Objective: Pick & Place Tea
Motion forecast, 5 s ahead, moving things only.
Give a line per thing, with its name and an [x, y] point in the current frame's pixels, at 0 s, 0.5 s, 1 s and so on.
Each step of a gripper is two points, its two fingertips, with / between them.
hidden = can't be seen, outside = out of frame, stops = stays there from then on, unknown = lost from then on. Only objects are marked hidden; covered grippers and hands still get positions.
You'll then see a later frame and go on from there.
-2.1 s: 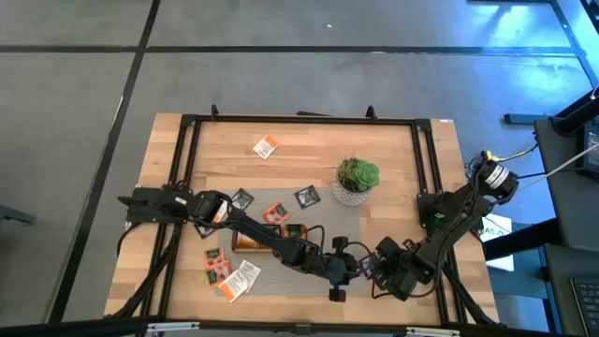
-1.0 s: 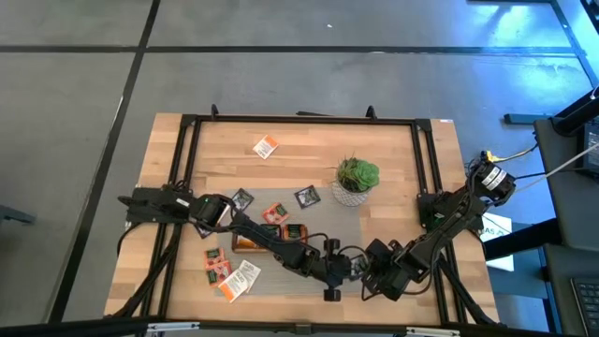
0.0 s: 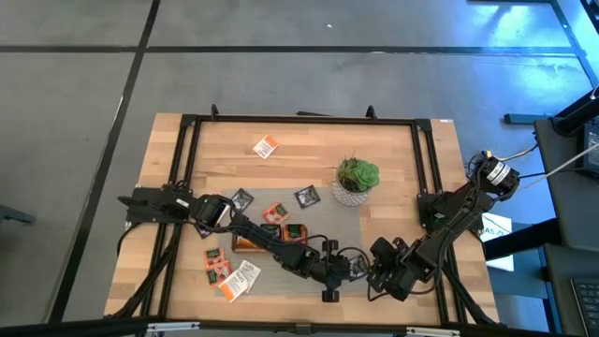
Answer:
black tea packet: [357, 268] [356, 269] [355, 269] [355, 269] [355, 269] [355, 269] [354, 269] [340, 270] [327, 265] [316, 262] [316, 263]
robot's left gripper: [344, 272]/[344, 277] [343, 272]/[343, 277] [343, 272]/[343, 277] [343, 272]/[343, 277] [343, 272]/[343, 277] [343, 272]/[343, 277] [342, 267]/[341, 273] [307, 251]/[308, 258] [290, 306]/[291, 314] outside [315, 317]/[313, 324]
robot's right gripper: [369, 268]/[374, 262] [363, 266]/[371, 257] [358, 269]/[366, 261] [356, 274]/[363, 264] [355, 273]/[361, 265] [359, 269]/[360, 267] [360, 269]/[360, 268] [346, 268]/[346, 268] [327, 258]/[327, 257] stops

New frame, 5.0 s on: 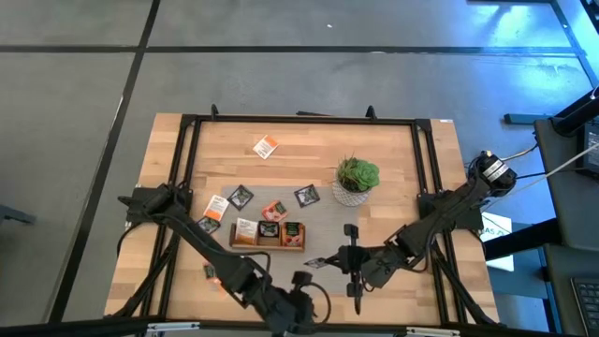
black tea packet: [316, 263] [314, 256] [308, 265] [302, 271] [300, 269] [298, 269] [294, 264] [286, 254] [272, 236] [268, 230] [269, 228]
robot's left gripper: [315, 317]/[313, 324] [305, 293]/[302, 300] [300, 262]/[300, 268] [303, 261]/[303, 266] [303, 260]/[303, 265] [302, 259]/[302, 265] [302, 260]/[302, 260] [296, 253]/[296, 253] [270, 227]/[270, 227] stops
robot's right gripper: [325, 262]/[325, 261] [323, 256]/[323, 256] [317, 263]/[317, 263] [309, 268]/[309, 268] [308, 266]/[308, 266] [304, 264]/[304, 264] [303, 262]/[303, 262] [318, 264]/[318, 257] [343, 260]/[344, 252] stops

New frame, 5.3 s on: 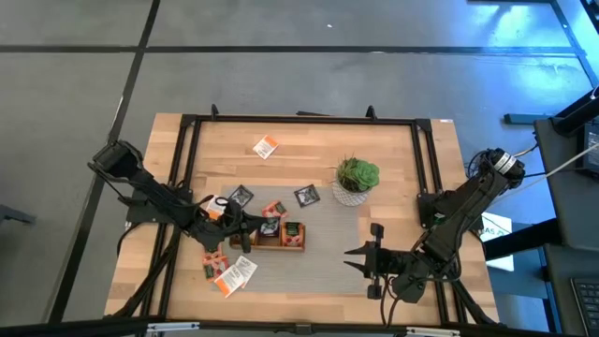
robot's left gripper: [267, 220]/[268, 220] [267, 219]/[267, 219] [267, 215]/[268, 219] [275, 226]/[275, 231] [286, 212]/[287, 216] [285, 202]/[286, 207] [285, 198]/[285, 202] [284, 183]/[285, 187] [281, 187]/[282, 191] stops
robot's right gripper: [344, 262]/[345, 254] [344, 262]/[345, 254] [344, 262]/[345, 254] [340, 254]/[341, 246] [316, 218]/[318, 211] [311, 208]/[314, 202] [309, 207]/[310, 201] [306, 185]/[306, 175] [303, 185]/[303, 172] [306, 193]/[304, 183] [311, 191]/[309, 182]

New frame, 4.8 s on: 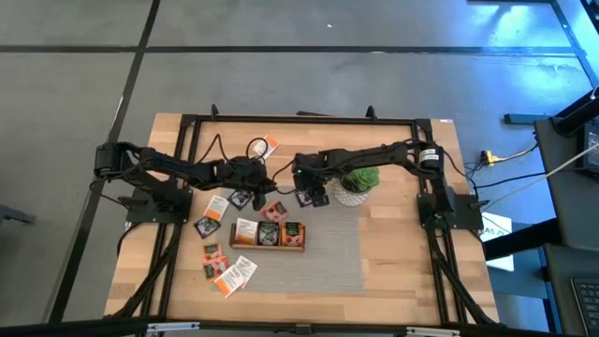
black tea packet: [307, 196] [306, 195] [306, 193] [305, 189] [299, 183] [293, 185] [285, 185] [282, 183] [282, 179] [279, 168] [269, 178]
robot's left gripper: [277, 185]/[278, 189] [277, 185]/[278, 189] [277, 185]/[278, 189] [277, 185]/[278, 189] [278, 181]/[280, 185] [277, 176]/[280, 179] [276, 176]/[279, 180] [277, 178]/[278, 179] [278, 178]/[278, 178] [269, 165]/[269, 166] [260, 175]/[260, 175]
robot's right gripper: [309, 191]/[308, 182] [312, 190]/[311, 184] [312, 188]/[312, 188] [308, 182]/[308, 182] [304, 176]/[304, 176] [294, 178]/[294, 178] [289, 176]/[289, 176] [287, 175]/[287, 175] [291, 170]/[292, 162] [289, 170]/[290, 160] [278, 179]/[279, 168]

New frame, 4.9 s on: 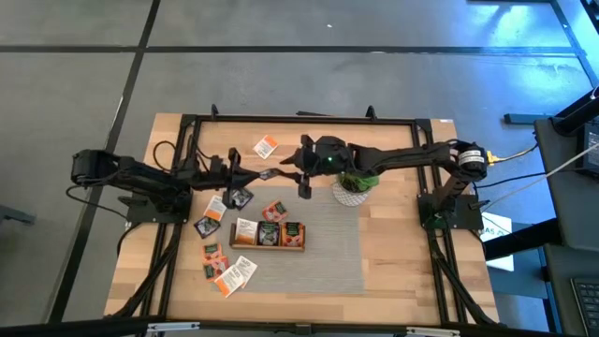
black tea packet: [270, 174] [269, 193] [269, 213] [269, 232] stops
robot's left gripper: [260, 175]/[260, 175] [261, 175]/[261, 175] [264, 182]/[264, 183] [264, 184]/[264, 184] [265, 187]/[265, 188] [265, 187]/[265, 188] [265, 188]/[265, 189] [263, 179]/[263, 180] [260, 170]/[260, 171] [256, 151]/[257, 152] [261, 154]/[262, 155]
robot's right gripper: [278, 175]/[279, 165] [278, 176]/[278, 174] [281, 193]/[281, 193] [276, 223]/[276, 223] [279, 233]/[279, 233] [280, 234]/[280, 232] [286, 222]/[285, 212] [274, 179]/[275, 170] [269, 153]/[272, 145] [269, 165]/[271, 156] [274, 172]/[276, 163]

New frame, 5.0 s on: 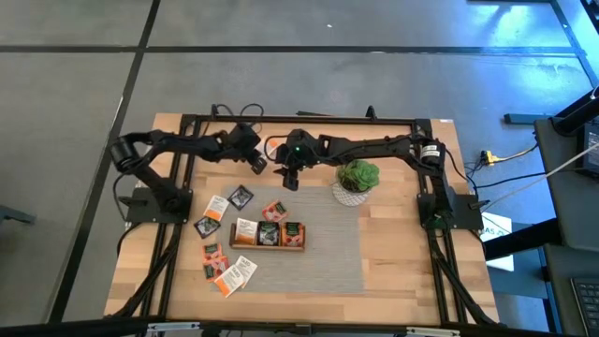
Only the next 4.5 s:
white and orange tea packet: [266, 147] [266, 147] [267, 148] [270, 154] [283, 173] [285, 174] [285, 174] [285, 175] [293, 156] [281, 145]
robot's left gripper: [261, 154]/[262, 155] [259, 157]/[260, 158] [264, 151]/[265, 152] [271, 168]/[272, 168] [278, 187]/[278, 188] [278, 187]/[279, 188] [279, 187]/[279, 188] [276, 184]/[276, 185] [267, 163]/[268, 165] [266, 162]/[266, 165]
robot's right gripper: [274, 172]/[276, 163] [275, 172]/[276, 164] [275, 172]/[276, 164] [276, 173]/[278, 165] [288, 177]/[293, 171] [290, 181]/[295, 177] [291, 180]/[293, 178] [293, 177]/[294, 176] [300, 153]/[300, 153] [289, 142]/[289, 141]

